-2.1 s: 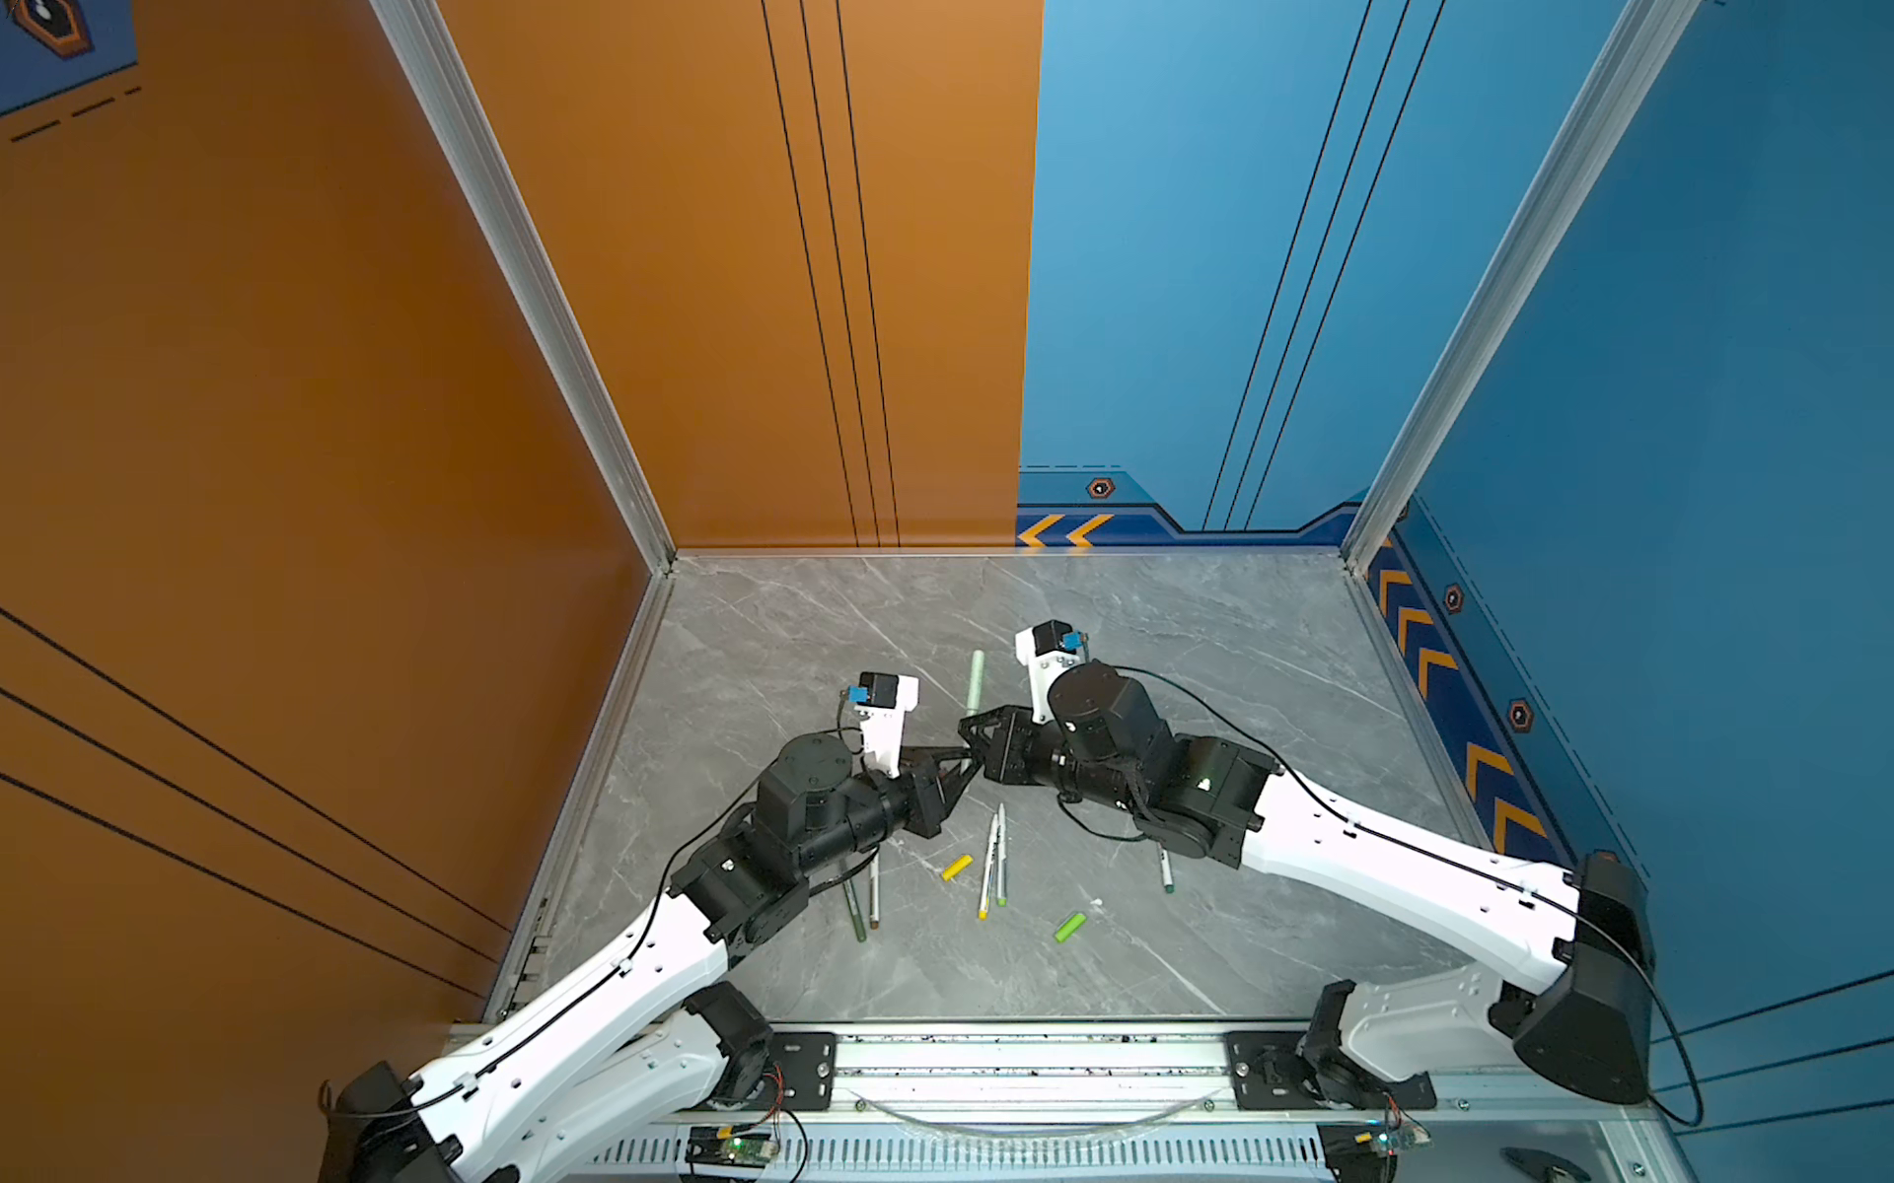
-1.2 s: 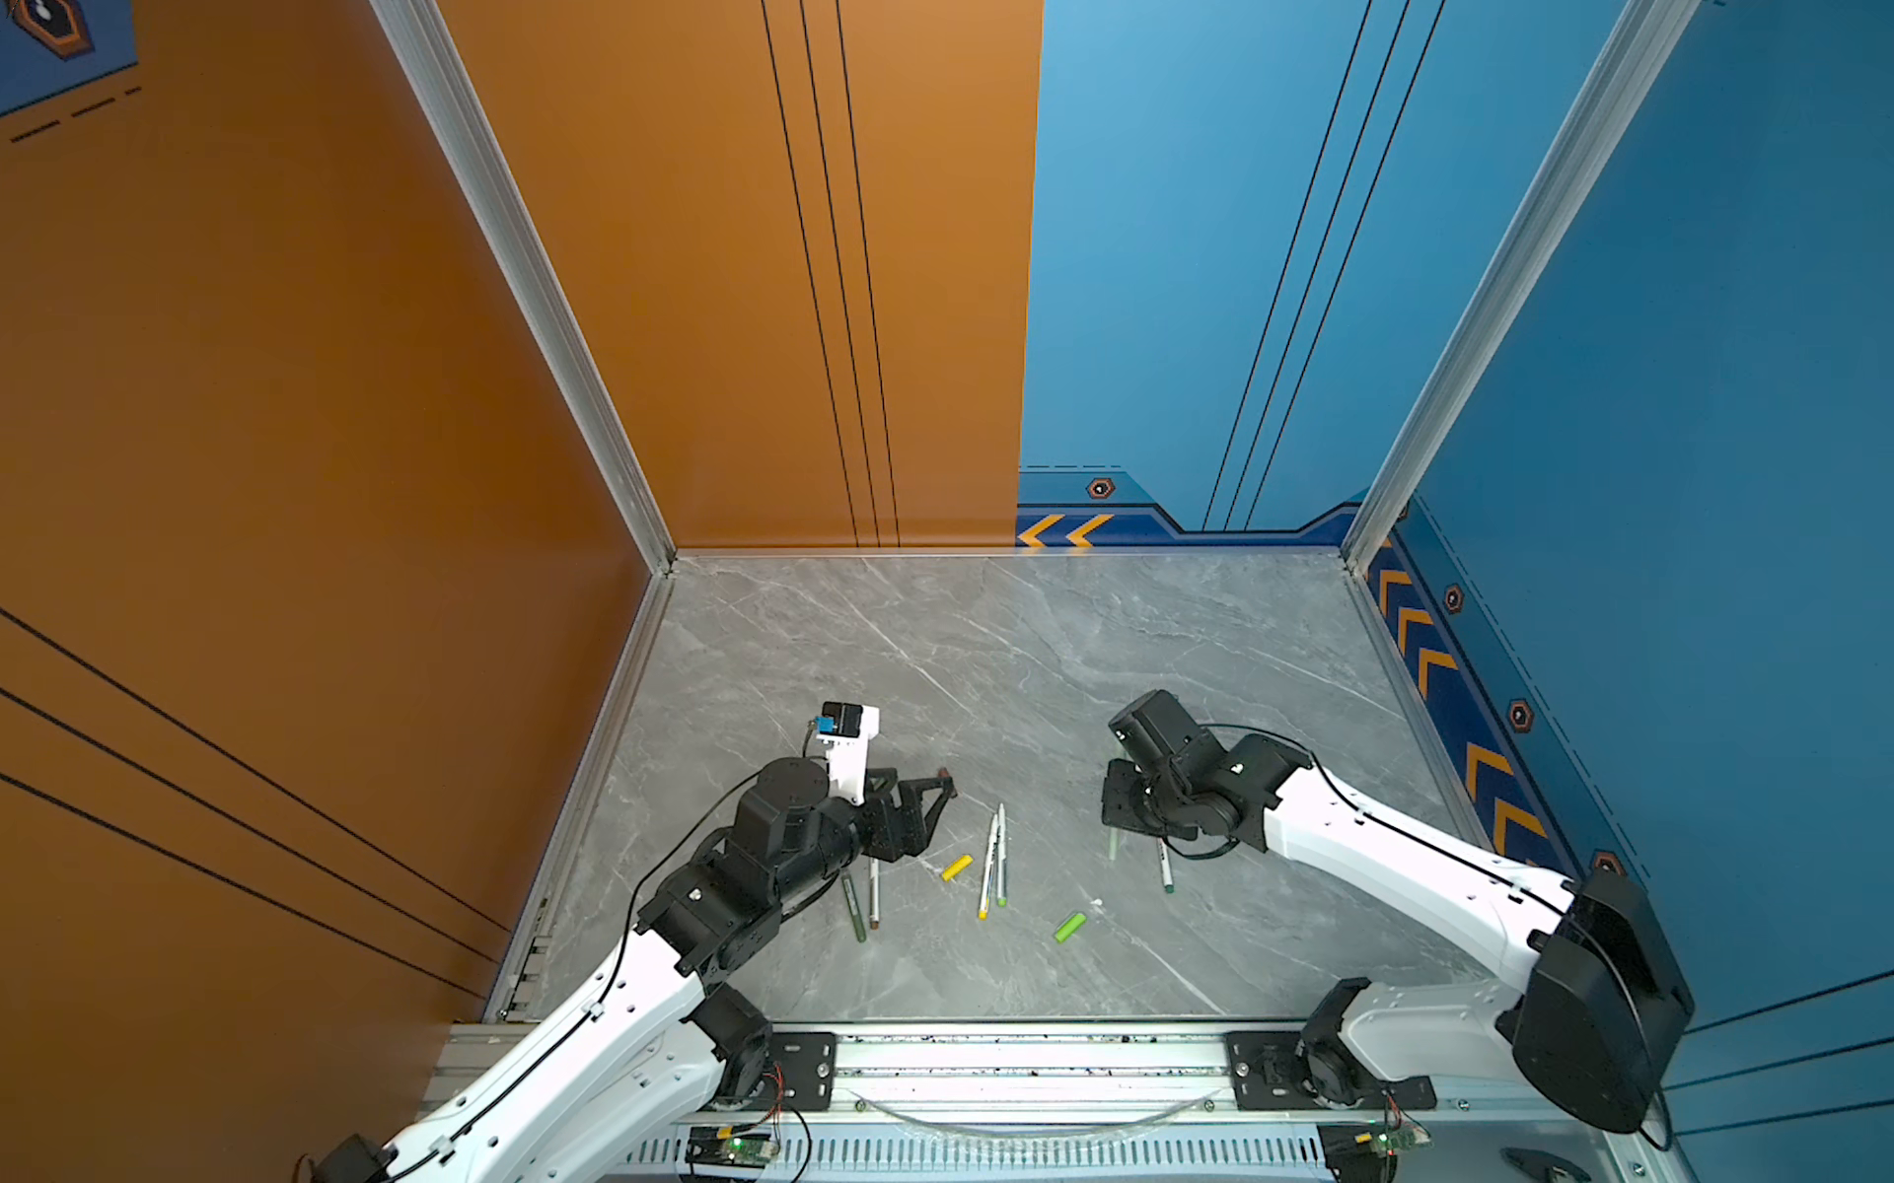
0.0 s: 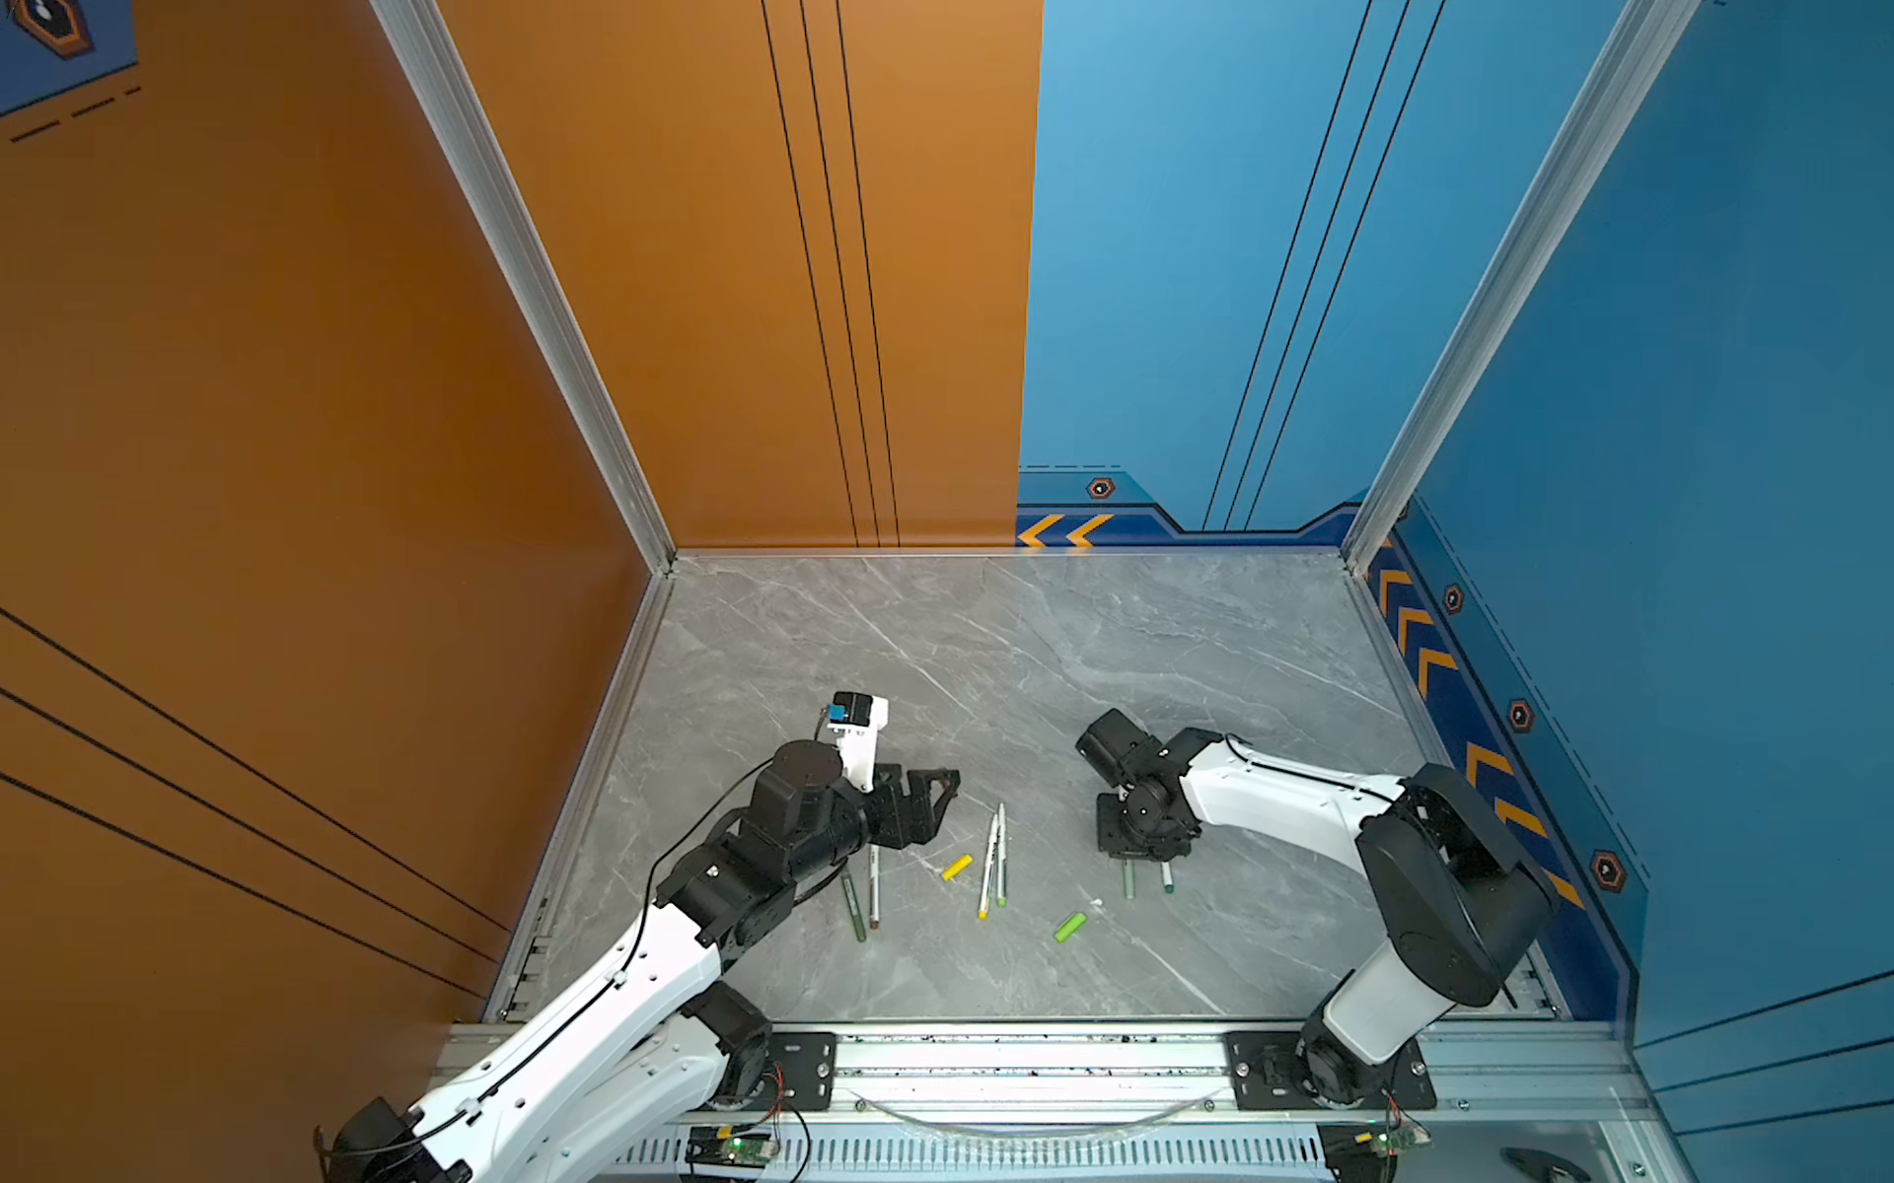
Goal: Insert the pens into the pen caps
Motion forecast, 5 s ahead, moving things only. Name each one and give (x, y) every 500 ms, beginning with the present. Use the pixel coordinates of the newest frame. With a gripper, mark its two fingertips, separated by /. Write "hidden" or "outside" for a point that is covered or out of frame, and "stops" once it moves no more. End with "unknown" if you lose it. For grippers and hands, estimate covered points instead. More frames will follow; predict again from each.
dark green pen: (852, 896) (852, 896) (852, 896) (852, 896) (852, 896) (850, 888) (852, 873) (932, 790) (959, 781) stops
robot's left gripper: (904, 767)/(956, 775) (894, 769)/(946, 775) (835, 832)/(889, 818) (819, 894)/(856, 877) (829, 889)/(860, 875) (834, 878)/(845, 873) (843, 843)/(849, 841) (936, 767)/(941, 767) (964, 759)/(968, 760) stops
robot's right gripper: (1117, 847)/(1137, 849) (1084, 776)/(1117, 780) (1015, 768)/(1048, 768) (967, 801)/(998, 796) (959, 807)/(990, 802) (959, 805)/(990, 800) (972, 763)/(1003, 762) (984, 691)/(1014, 699) (954, 706)/(983, 712) (947, 725)/(961, 728) (954, 723)/(959, 724)

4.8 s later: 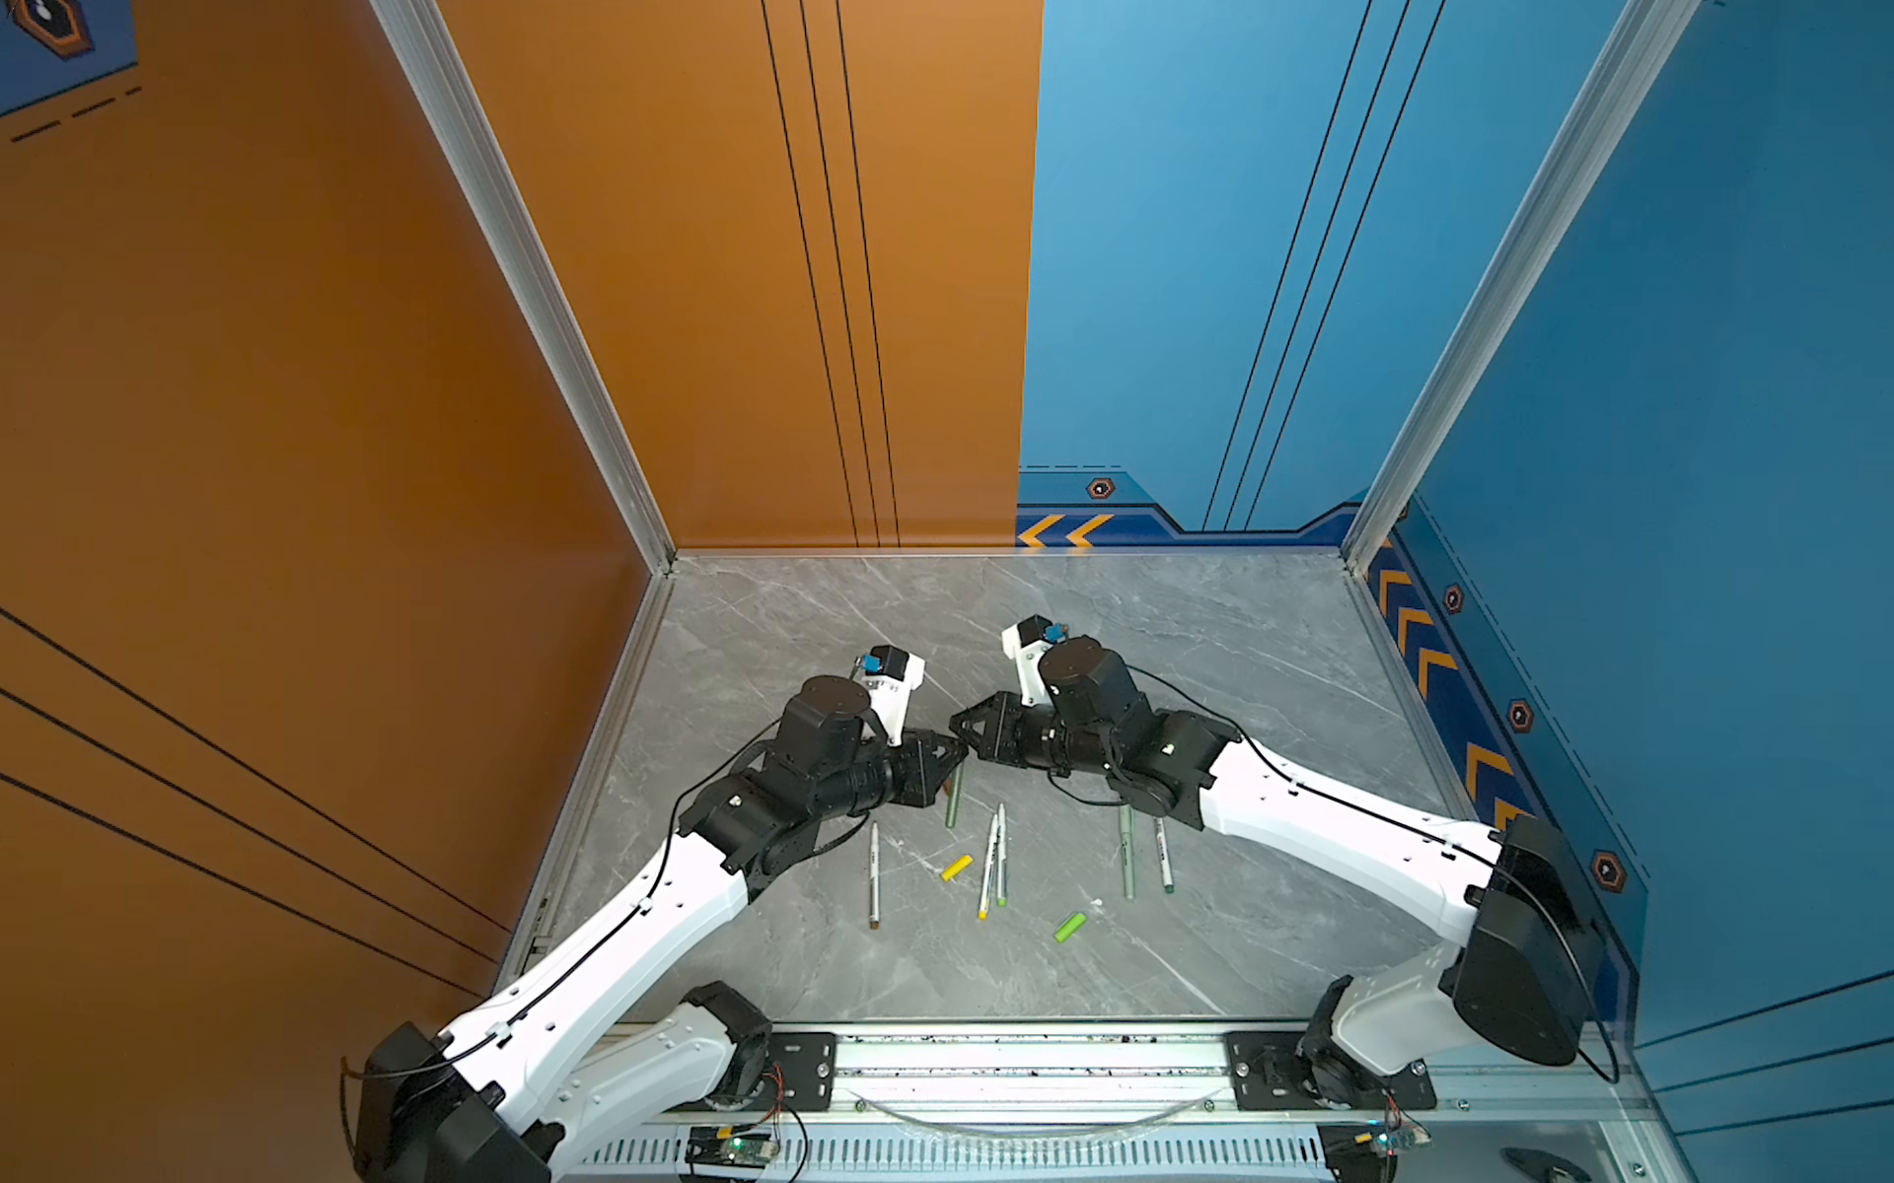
dark green pen: (956, 769) (959, 769) (959, 772) (929, 772) (846, 769) (814, 774) (801, 772) (797, 770) (790, 762) stops
robot's left gripper: (962, 746)/(966, 747) (948, 755)/(974, 760) (960, 767)/(968, 768) (936, 770)/(941, 771) (843, 766)/(849, 765) (820, 780)/(826, 778) (807, 774)/(813, 773) (803, 774)/(809, 772) (798, 767)/(805, 765) stops
robot's right gripper: (953, 725)/(957, 726) (956, 720)/(961, 722) (956, 720)/(961, 721) (950, 712)/(979, 720) (962, 732)/(998, 732) (903, 761)/(936, 748) (868, 771)/(898, 745) (851, 791)/(883, 762) (860, 809)/(887, 781) (872, 810)/(892, 786) (876, 801)/(885, 791)

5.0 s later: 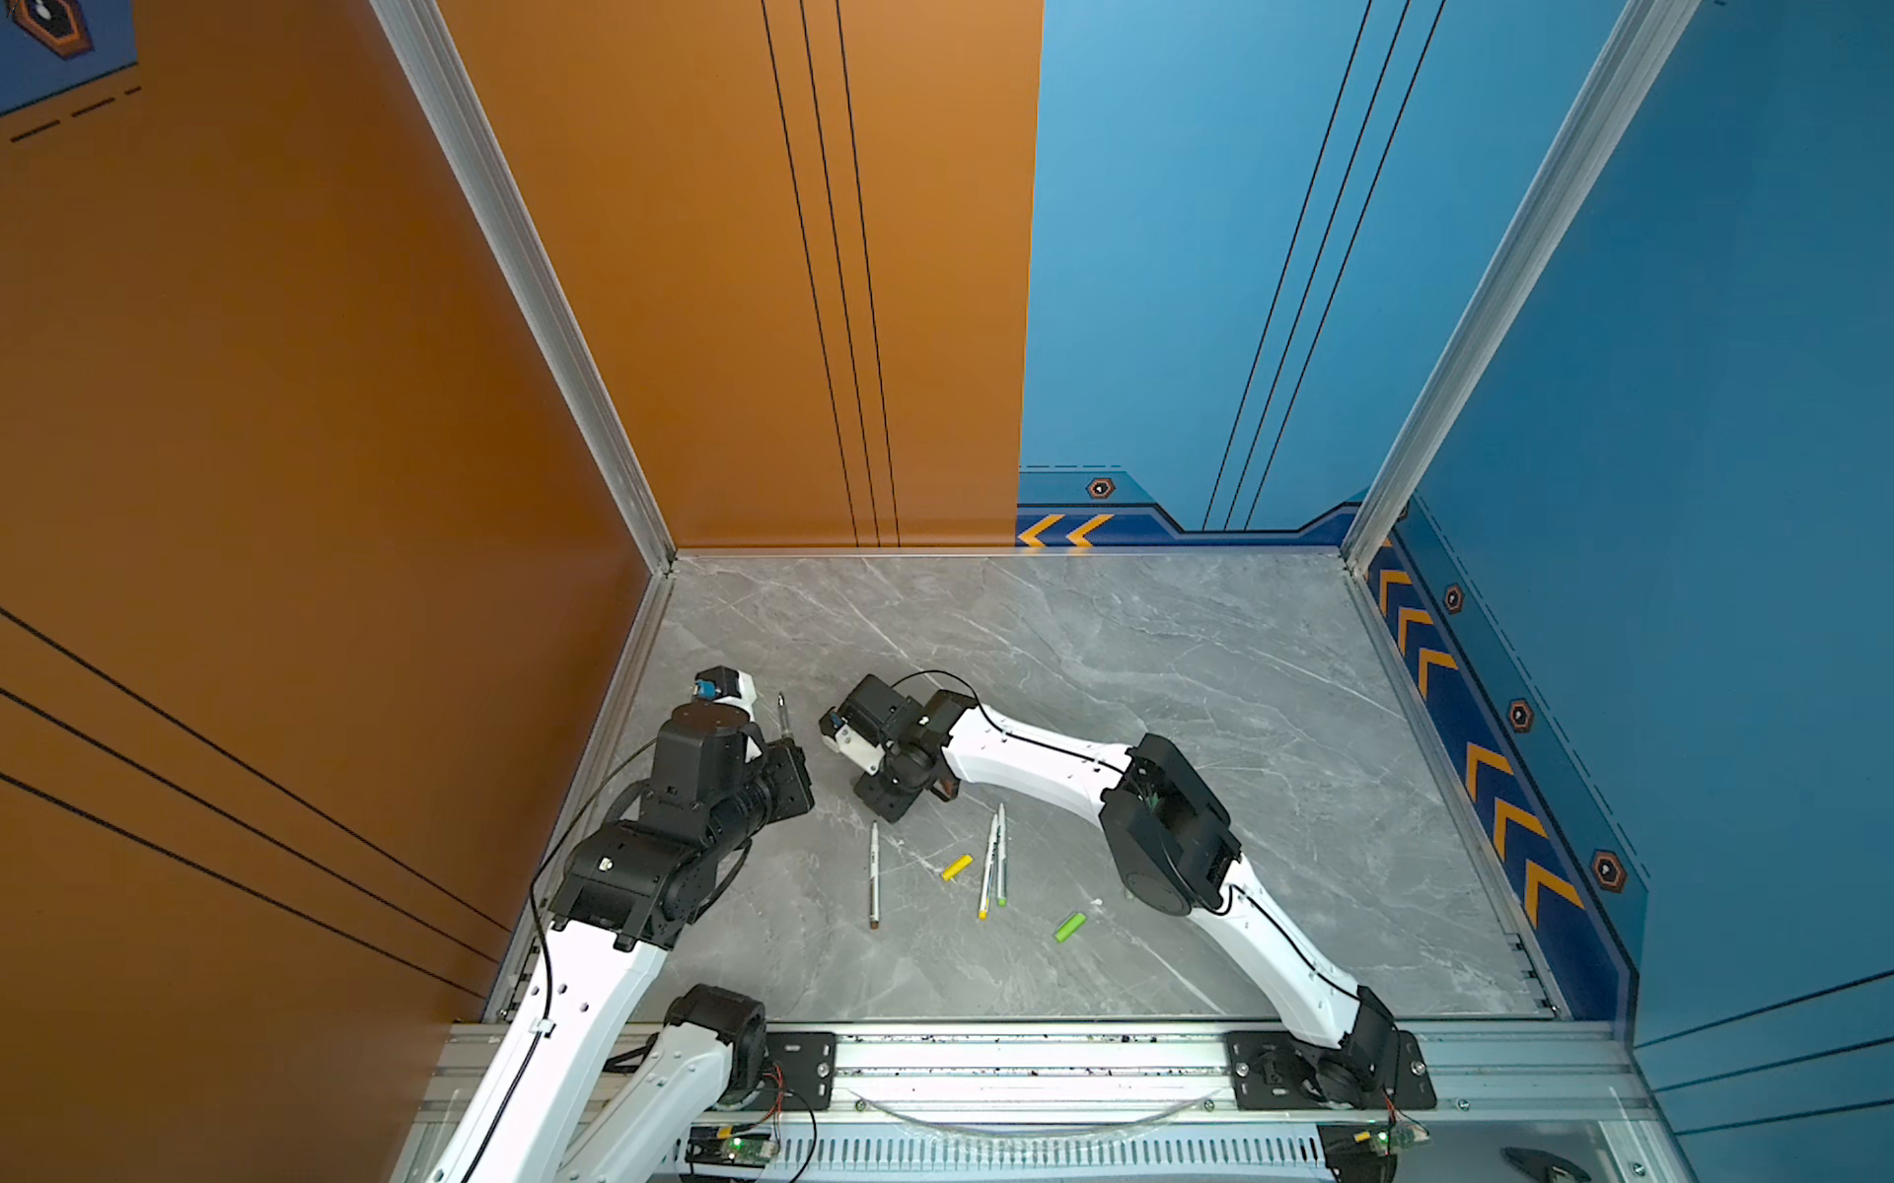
dark green pen: (784, 754) (784, 745) (817, 751) (897, 754) (929, 763) (927, 758) (924, 755) (923, 754) stops
robot's left gripper: (795, 756)/(801, 754) (793, 744)/(799, 742) (827, 753)/(833, 752) (902, 758)/(907, 758) (935, 769)/(940, 769) (933, 762)/(938, 762) (930, 759)/(935, 759) (928, 760)/(933, 760) (926, 759)/(931, 759) (927, 746)/(932, 746) (924, 744)/(929, 744)
robot's right gripper: (876, 801)/(885, 791) (885, 787)/(892, 781) (888, 747)/(895, 745) (937, 698)/(942, 699) (941, 662)/(946, 665) (939, 674)/(943, 677) (930, 680)/(935, 682) (927, 693)/(931, 696) (921, 697)/(926, 699) stops

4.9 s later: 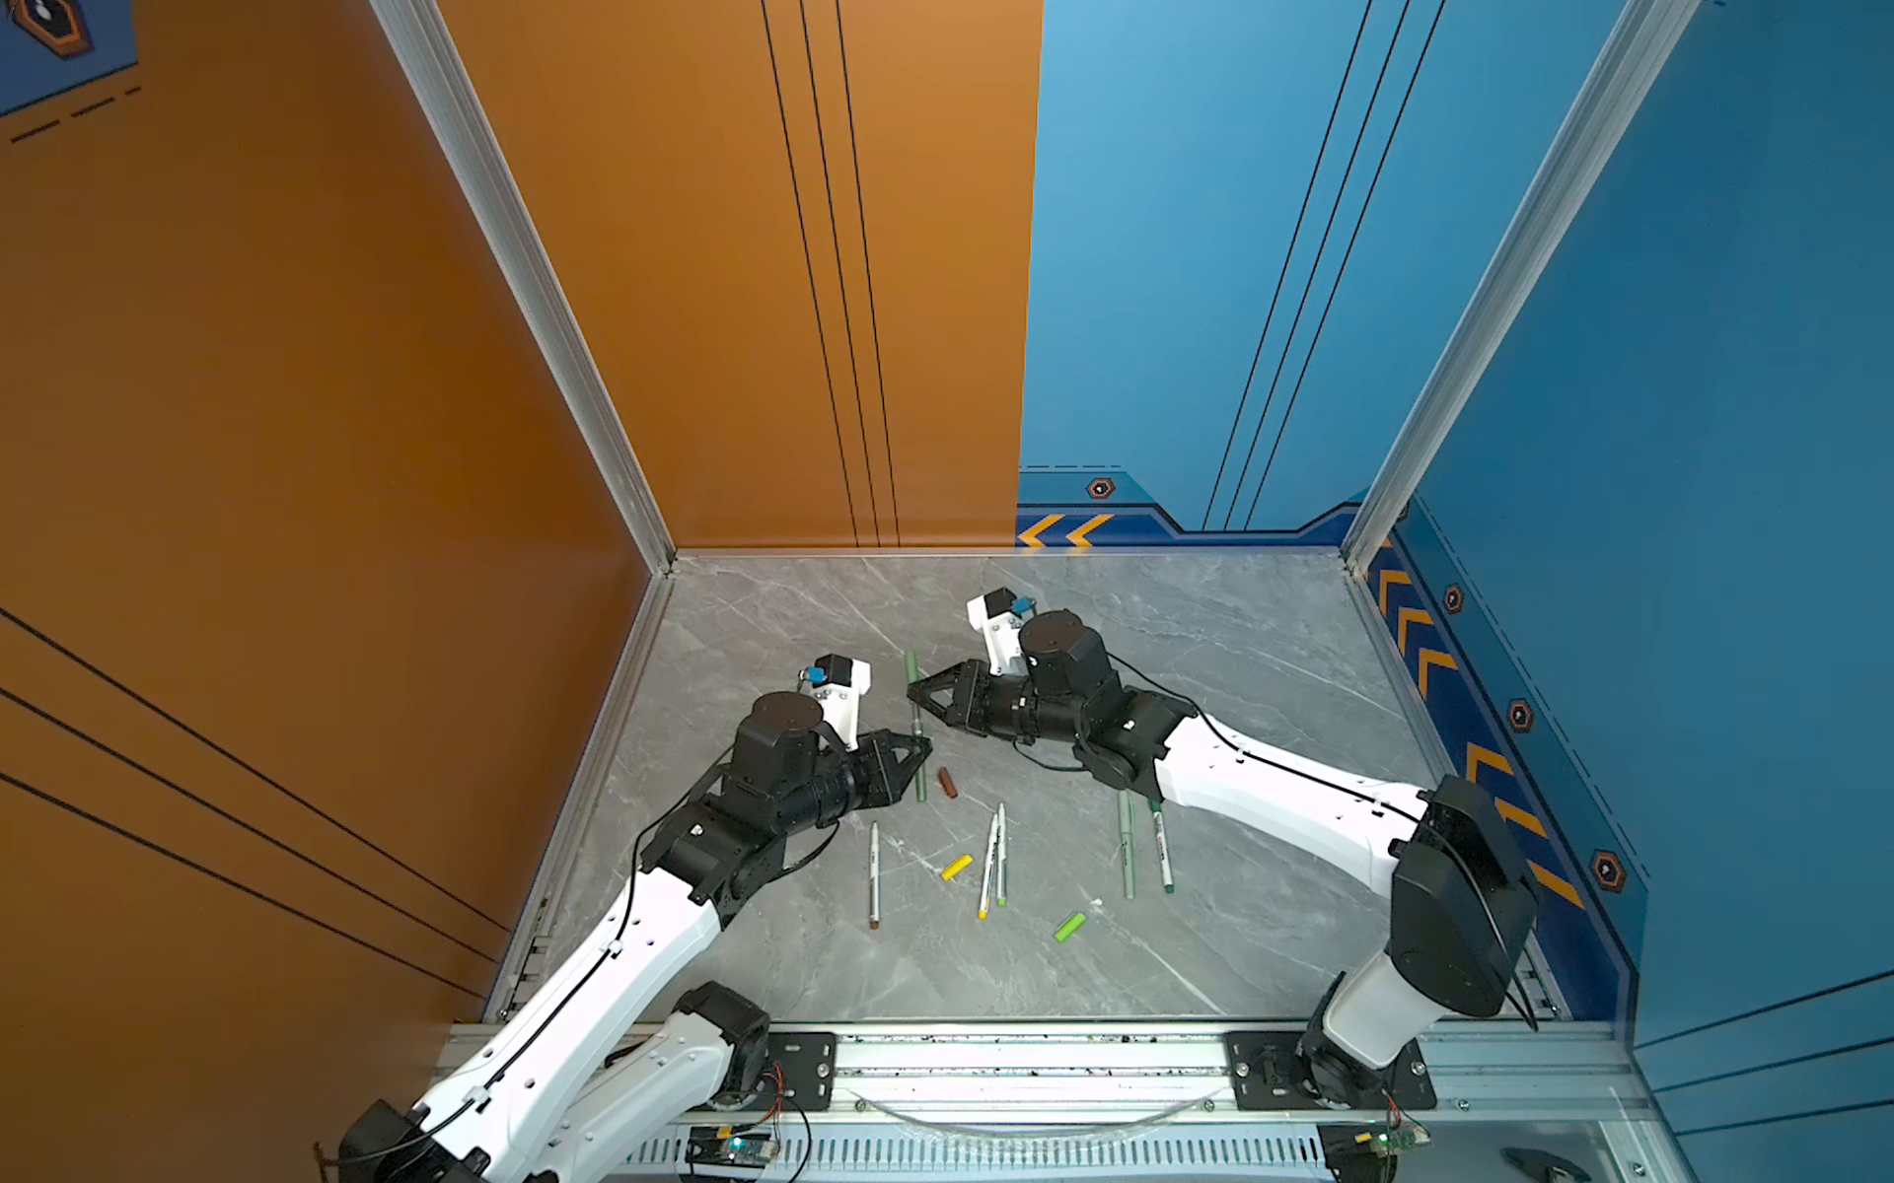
dark green pen: (920, 742) (909, 733) (917, 731) (927, 738) (932, 742) (935, 745) (930, 738) (922, 722) (922, 724) (959, 728) (1059, 773)
dark green pen cap: (914, 683) (903, 686) (914, 680) (927, 685) (931, 689) (932, 692) (935, 685) (928, 667) (926, 669) (964, 677) (1062, 729)
robot's left gripper: (925, 745)/(930, 744) (915, 734)/(920, 734) (920, 728)/(925, 728) (934, 734)/(939, 735) (939, 742)/(944, 743) (939, 746)/(943, 746) (935, 735)/(940, 736) (927, 722)/(932, 723) (921, 725)/(926, 725) (920, 725)/(944, 728) (910, 764)/(951, 782)
robot's right gripper: (910, 694)/(915, 696) (900, 702)/(905, 703) (893, 702)/(914, 706) (910, 682)/(939, 683) (900, 668)/(927, 668) (910, 674)/(916, 674) (914, 680)/(920, 680) (910, 660)/(917, 662) (899, 695)/(914, 698) (929, 692)/(936, 693) (1055, 752)/(1063, 754)

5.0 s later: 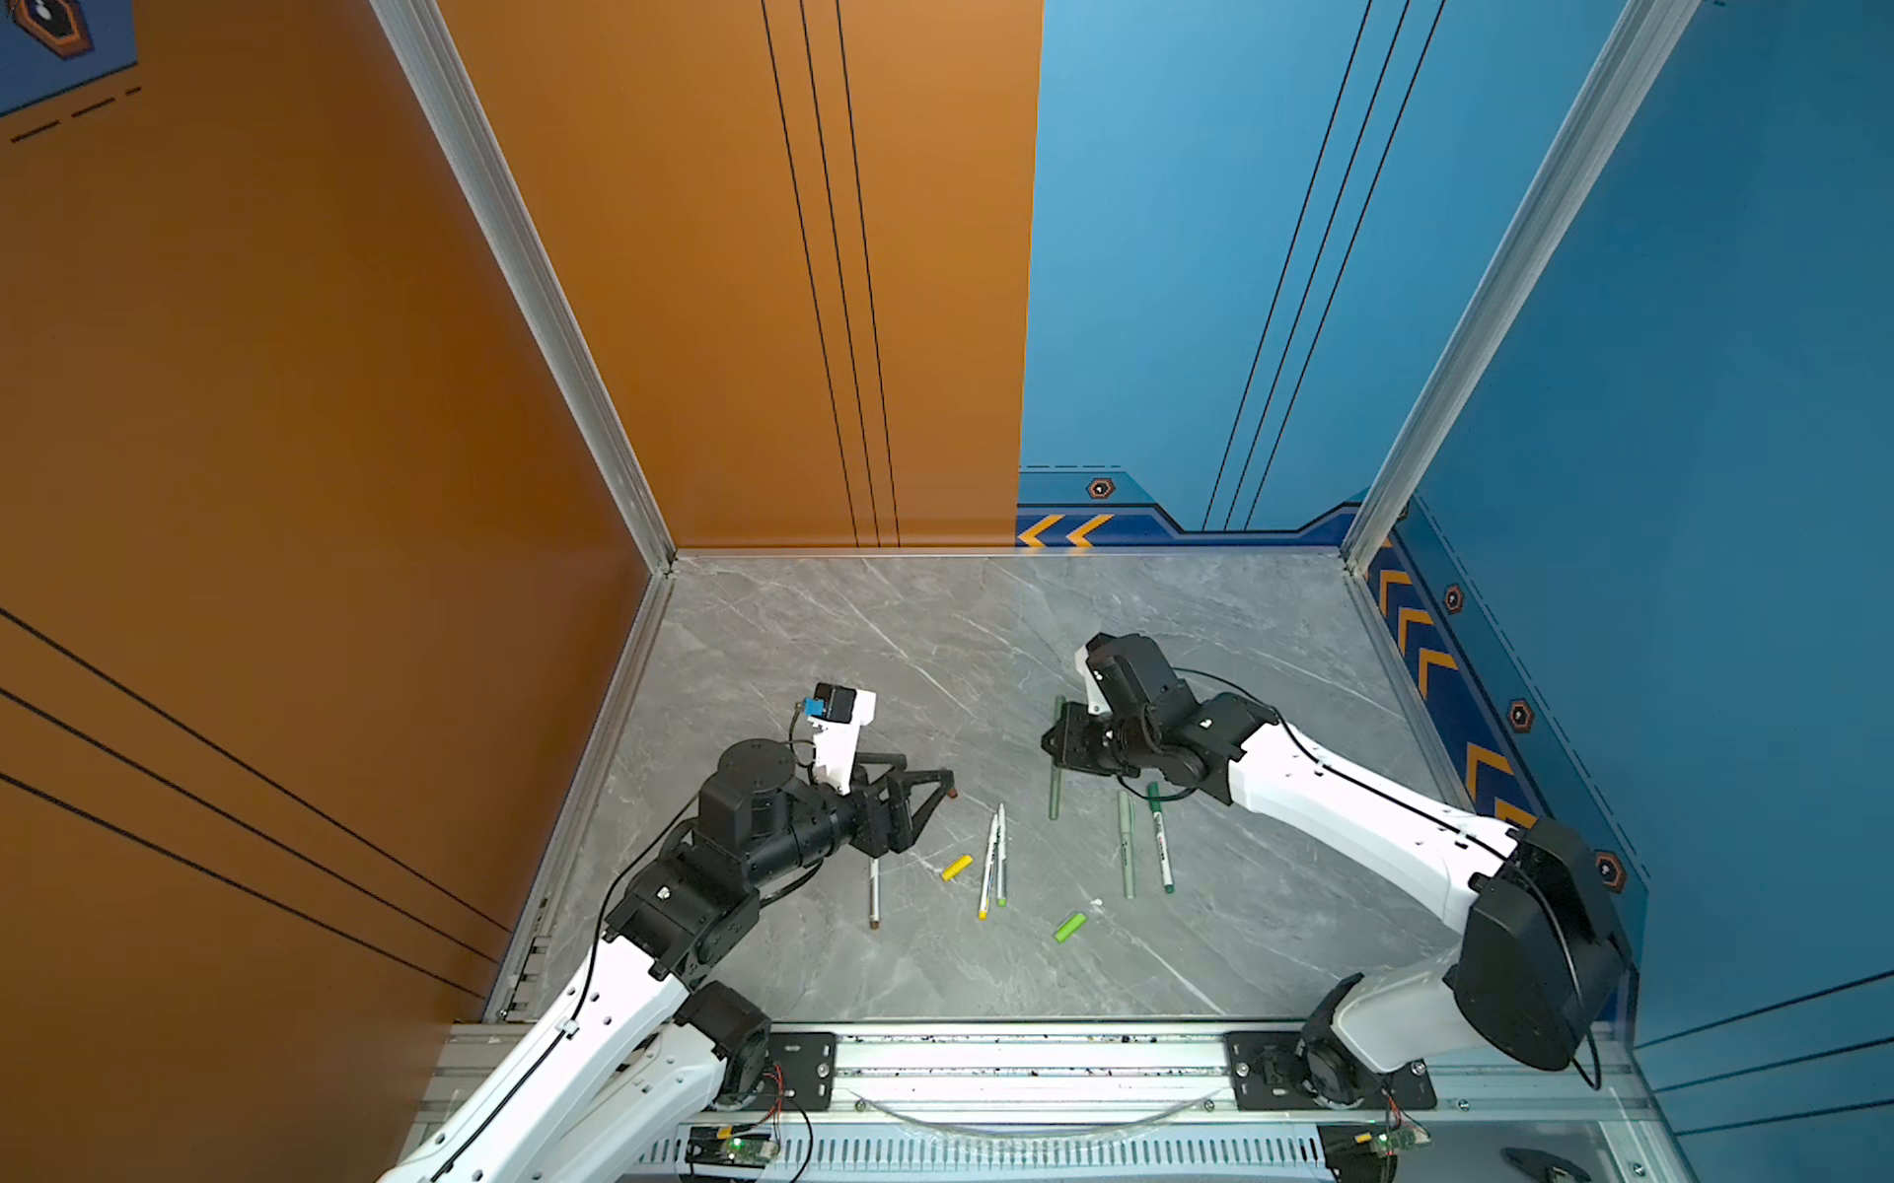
dark green pen: (1056, 769) (1101, 831) (1092, 849) stops
dark green pen cap: (1060, 725) (1101, 790) hidden hidden hidden hidden hidden hidden hidden (1083, 810) (1083, 810)
white pen with green end: (1003, 855) (1003, 855) (1003, 855) (1003, 855) (1003, 855) (1003, 855) (1003, 856) (1007, 856) (1009, 834) (987, 745) (955, 710)
robot's left gripper: (910, 763)/(952, 781) (911, 771)/(955, 787) (908, 769)/(953, 785) (907, 768)/(953, 784) (897, 767)/(944, 778) (863, 792)/(914, 789) (855, 795)/(905, 789) (853, 798)/(903, 791) (854, 798)/(904, 791) (892, 776)/(933, 781) (932, 765)/(961, 778)
robot's right gripper: (1046, 743)/(1054, 745) (1091, 810)/(1100, 811) (1081, 823)/(1092, 824) (1078, 828)/(1096, 829) (1027, 750)/(1052, 751) (981, 828)/(1010, 821) (988, 854)/(1015, 847) (1001, 865)/(1022, 860) (1008, 849)/(1013, 848) (988, 709)/(992, 710) (950, 710)/(953, 710)

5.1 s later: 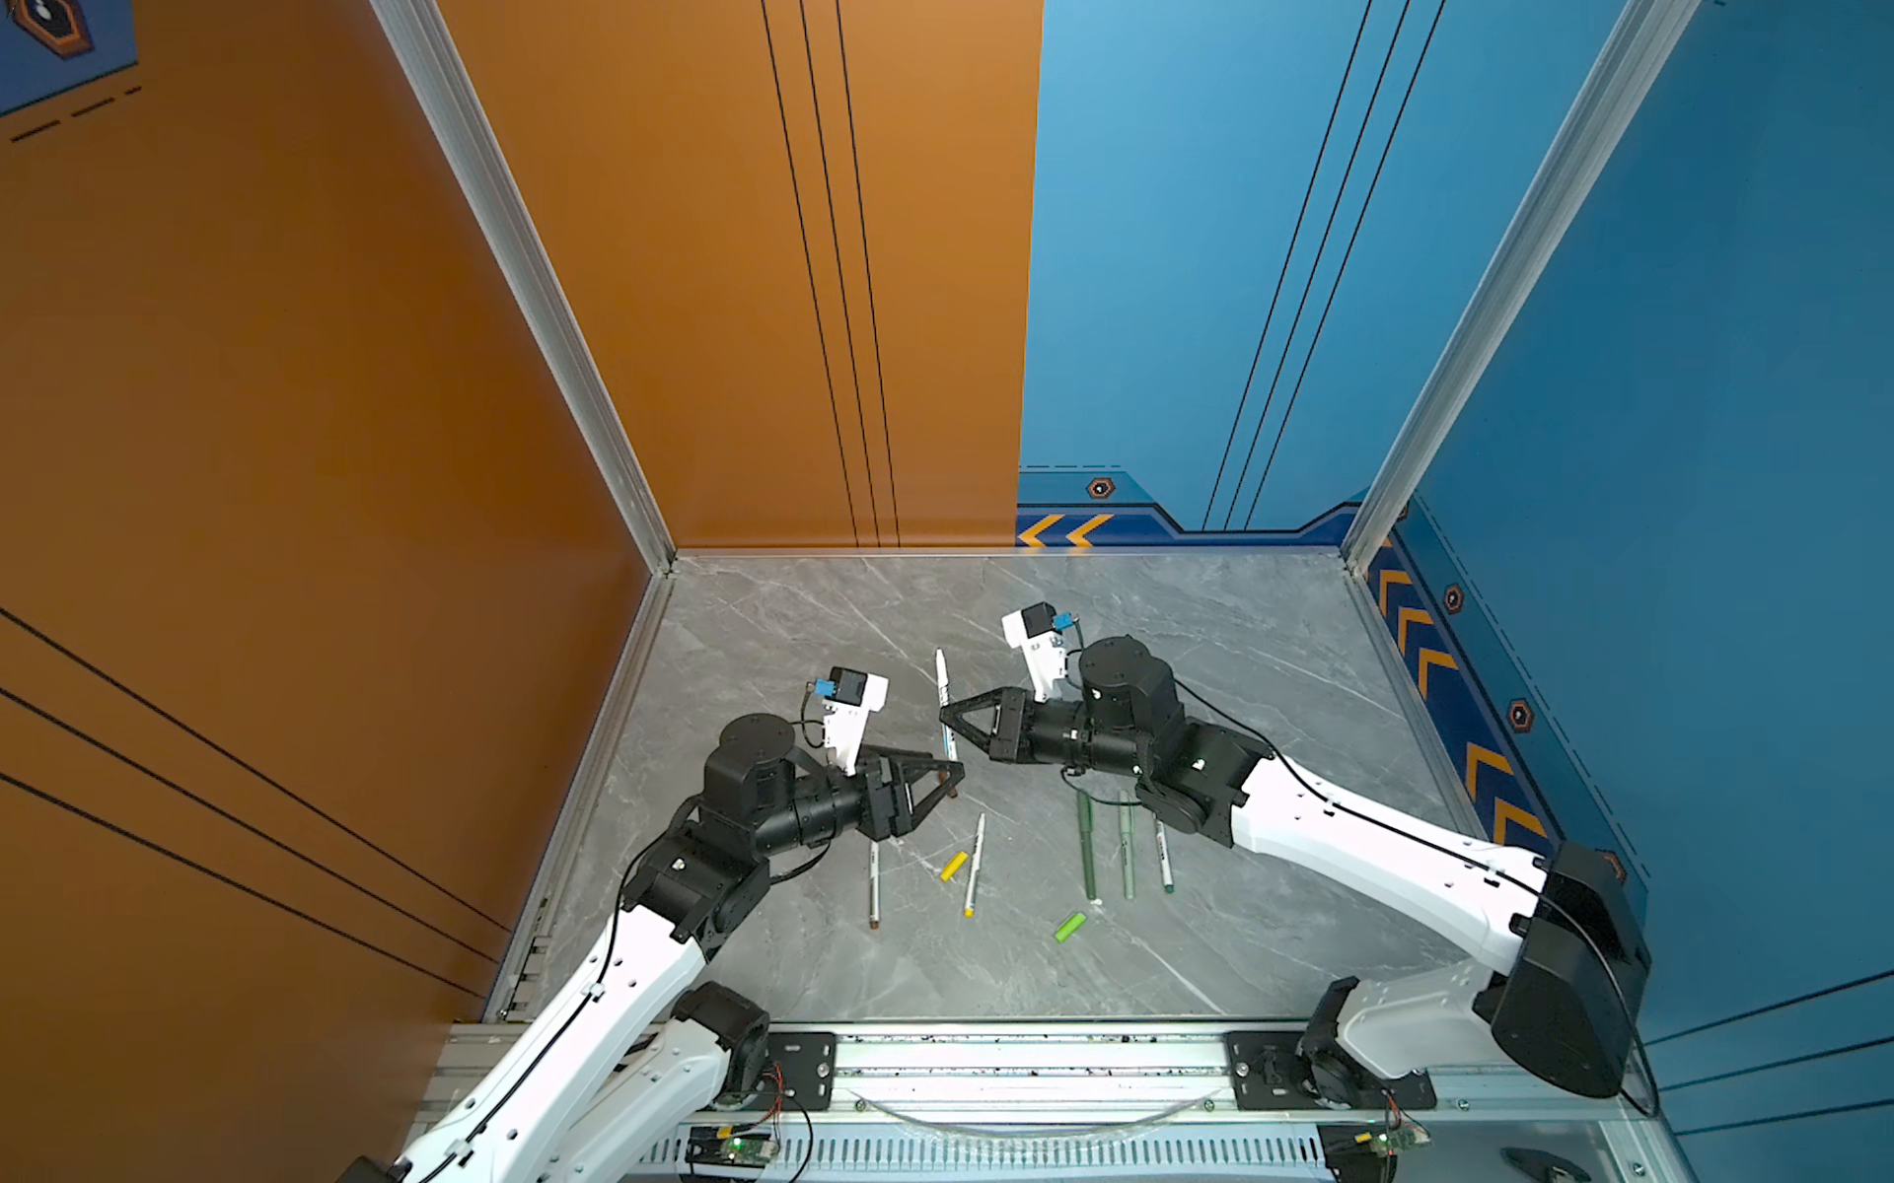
white pen with green end: (947, 713) (942, 713) (934, 717) (929, 732) (931, 744) (937, 750) (942, 753) (944, 755) (947, 759) (968, 769) (997, 785)
lime green pen cap: (1068, 926) (1068, 926) (1068, 926) (1068, 926) (1070, 931) (1062, 940) hidden hidden hidden hidden (1051, 713)
robot's left gripper: (935, 762)/(961, 774) (952, 753)/(960, 757) (946, 751)/(950, 753) (934, 761)/(939, 763) (938, 781)/(943, 783) (943, 786)/(948, 788) (947, 791)/(951, 793) (949, 797)/(955, 800) (949, 794)/(954, 797) (963, 799)/(968, 802) (1000, 827)/(1005, 830)
robot's right gripper: (944, 714)/(947, 715) (936, 721)/(939, 722) (935, 728)/(951, 728) (1056, 833)/(1077, 835) (1083, 914)/(1107, 917) (1046, 913)/(1069, 915) (1036, 931)/(1066, 930) (1042, 951)/(1058, 949) (1034, 938)/(1041, 938) (1052, 824)/(1058, 826) (1052, 721)/(1057, 725)

